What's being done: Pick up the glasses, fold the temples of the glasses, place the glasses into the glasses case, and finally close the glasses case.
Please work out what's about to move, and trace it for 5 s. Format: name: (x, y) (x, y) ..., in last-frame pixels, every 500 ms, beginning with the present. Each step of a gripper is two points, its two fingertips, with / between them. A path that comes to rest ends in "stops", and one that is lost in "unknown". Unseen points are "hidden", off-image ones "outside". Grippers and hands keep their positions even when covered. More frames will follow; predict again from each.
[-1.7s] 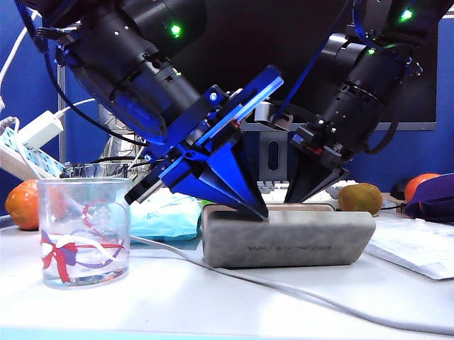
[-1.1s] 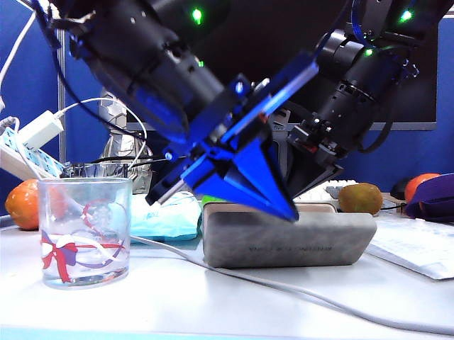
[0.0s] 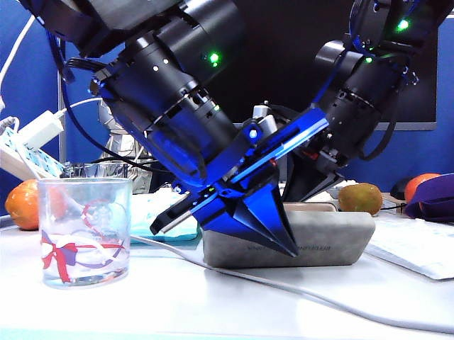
gray glasses case: (287, 236) (290, 236) (288, 234) (287, 234) (285, 236) (280, 238) (276, 239) (277, 240) (278, 221) (285, 229) (298, 239)
robot's left gripper: (293, 256)/(296, 254) (291, 256)/(295, 254) (287, 250)/(291, 249) (288, 250)/(291, 249) (288, 250)/(291, 249) (285, 255)/(289, 253) (278, 258)/(281, 257) (277, 259)/(280, 257) (287, 261)/(290, 260) (285, 268)/(289, 267) (298, 241)/(301, 239)
robot's right gripper: (280, 211)/(280, 211) (284, 212)/(285, 212) (291, 200)/(292, 200) (296, 210)/(297, 210) (306, 222)/(307, 222) (297, 219)/(297, 219) (296, 221)/(297, 222) (287, 224)/(287, 224) (282, 200)/(283, 200) (283, 201)/(283, 201) (301, 199)/(303, 199)

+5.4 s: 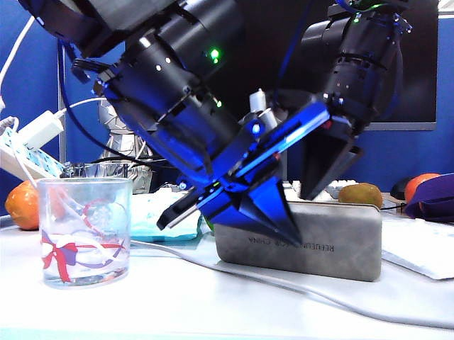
gray glasses case: (298, 239) (298, 239) (297, 238) (295, 238) (294, 240) (293, 252) (293, 253) (293, 254) (292, 254) (290, 254) (288, 254)
black-framed glasses: hidden hidden hidden (298, 236) (296, 240) (295, 250) (295, 251) (295, 251) (294, 252) (292, 252) (290, 253)
robot's left gripper: (299, 245)/(303, 244) (300, 166)/(303, 164) (288, 202)/(291, 200) (288, 232)/(292, 231) (298, 237)/(301, 235) (296, 253)/(300, 252) (285, 253)/(288, 251) (255, 267)/(259, 266) (260, 264)/(263, 263) (251, 272)/(255, 271) (259, 276)/(263, 274)
robot's right gripper: (302, 199)/(308, 200) (326, 189)/(327, 189) (320, 188)/(321, 189) (324, 179)/(325, 179) (335, 157)/(336, 158) (329, 149)/(349, 168) (330, 163)/(348, 184) (294, 172)/(316, 193) (299, 206)/(318, 218) (304, 222)/(323, 227) (323, 173)/(344, 183)

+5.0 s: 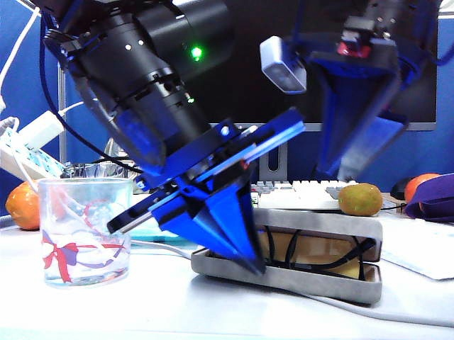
gray glasses case: (288, 254) (288, 254) (288, 254) (288, 253) (287, 251) (283, 246) (276, 244) (272, 243) (274, 242) (277, 242) (279, 242)
black-framed glasses: (290, 253) (290, 253) (290, 253) (290, 252) (289, 250) (285, 246) (279, 243) (277, 243) (279, 243) (281, 243) (283, 244)
robot's left gripper: (258, 276)/(262, 275) (265, 272)/(268, 270) (271, 265)/(274, 264) (267, 256)/(270, 254) (268, 268)/(271, 267) (269, 264)/(272, 262) (273, 247)/(276, 245) (264, 277)/(267, 275) (267, 278)/(270, 277) (269, 273)/(272, 272) (264, 196)/(268, 194)
robot's right gripper: (323, 172)/(343, 183) (350, 204)/(365, 208) (352, 249)/(364, 238) (340, 242)/(352, 229) (334, 249)/(343, 236) (325, 246)/(330, 233) (319, 226)/(322, 221) (316, 216)/(320, 213) (323, 210)/(335, 204) (337, 122)/(351, 121) (360, 144)/(371, 151)

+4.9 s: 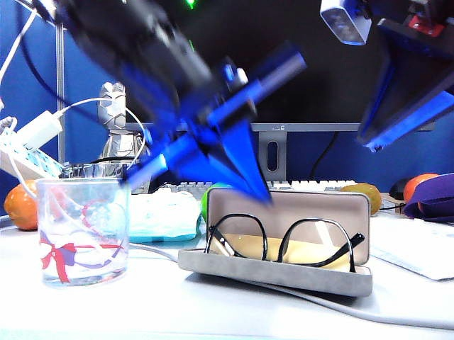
clear cup with ribbon pattern: (84, 232) (84, 232) (84, 232) (84, 232) (84, 232) (84, 232) (84, 232) (84, 232) (84, 232) (104, 223) (112, 231)
robot's left gripper: (268, 207)/(271, 205) (230, 122)/(233, 121) (207, 151)/(210, 150) (206, 152)/(210, 151) (204, 154)/(208, 153) (204, 155)/(207, 153) (200, 159)/(203, 157) (200, 159)/(203, 157) (233, 186)/(236, 185) (240, 234)/(243, 233) (243, 235)/(246, 234)
robot's right gripper: (359, 142)/(371, 149) (348, 183)/(362, 190) (327, 201)/(344, 208) (320, 213)/(331, 218) (313, 211)/(329, 220) (315, 220)/(320, 223) (303, 210)/(321, 225) (304, 210)/(325, 228) (304, 212)/(322, 222) (319, 221)/(341, 226) (320, 222)/(340, 226)

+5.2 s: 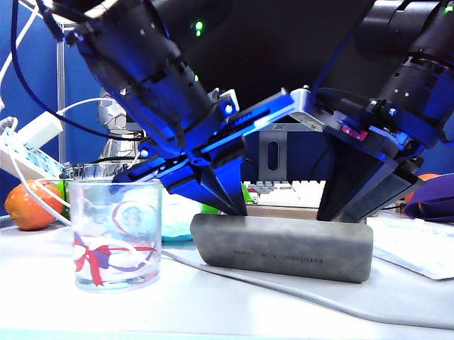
black-framed glasses: hidden hidden hidden hidden hidden (292, 247) (292, 247) (292, 247) (288, 245) (282, 244) (279, 246)
clear cup with ribbon pattern: (116, 235) (118, 235) (111, 232) (95, 225) (92, 223) stops
robot's left gripper: (244, 221)/(247, 220) (226, 185)/(230, 184) (196, 226)/(200, 226) (120, 277)/(124, 277) (123, 269)/(126, 268) (226, 195)/(228, 193) (240, 201)/(242, 199) (234, 226)/(237, 224) (234, 231)/(237, 229) (222, 247)/(225, 246) (228, 261)/(232, 259)
robot's right gripper: (320, 222)/(340, 226) (321, 226)/(341, 230) (321, 227)/(341, 233) (320, 215)/(340, 223) (323, 217)/(342, 223) (311, 214)/(330, 222) (307, 230)/(326, 241) (315, 218)/(338, 229) (325, 218)/(359, 232) (344, 221)/(385, 236) (325, 240)/(365, 254)

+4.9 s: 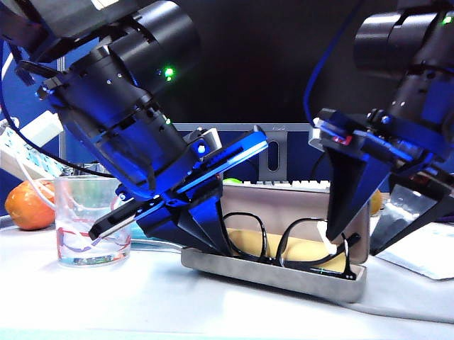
gray glasses case: (278, 241) (269, 240) (257, 239) (268, 237) (283, 241) (278, 245) (278, 245) (274, 244) (264, 240) (260, 238) (258, 238)
black-framed glasses: (281, 246) (270, 246) (253, 244) (264, 241) (284, 247) (280, 251) (279, 251) (276, 250) (267, 244) (262, 242) (260, 242)
robot's left gripper: (228, 260)/(231, 259) (231, 256)/(234, 255) (224, 267)/(227, 265) (225, 266)/(228, 264) (225, 265)/(228, 263) (224, 266)/(227, 265) (224, 266)/(227, 264) (224, 266)/(227, 264) (224, 265)/(227, 264) (225, 265)/(228, 263) (219, 270)/(222, 268)
robot's right gripper: (328, 239)/(369, 253) (333, 248)/(348, 255) (297, 222)/(337, 250) (323, 210)/(361, 233) (332, 194)/(382, 213) (334, 173)/(374, 201) (357, 122)/(394, 158) (338, 190)/(375, 218) (311, 213)/(339, 231) (302, 230)/(322, 241) (301, 229)/(311, 236)

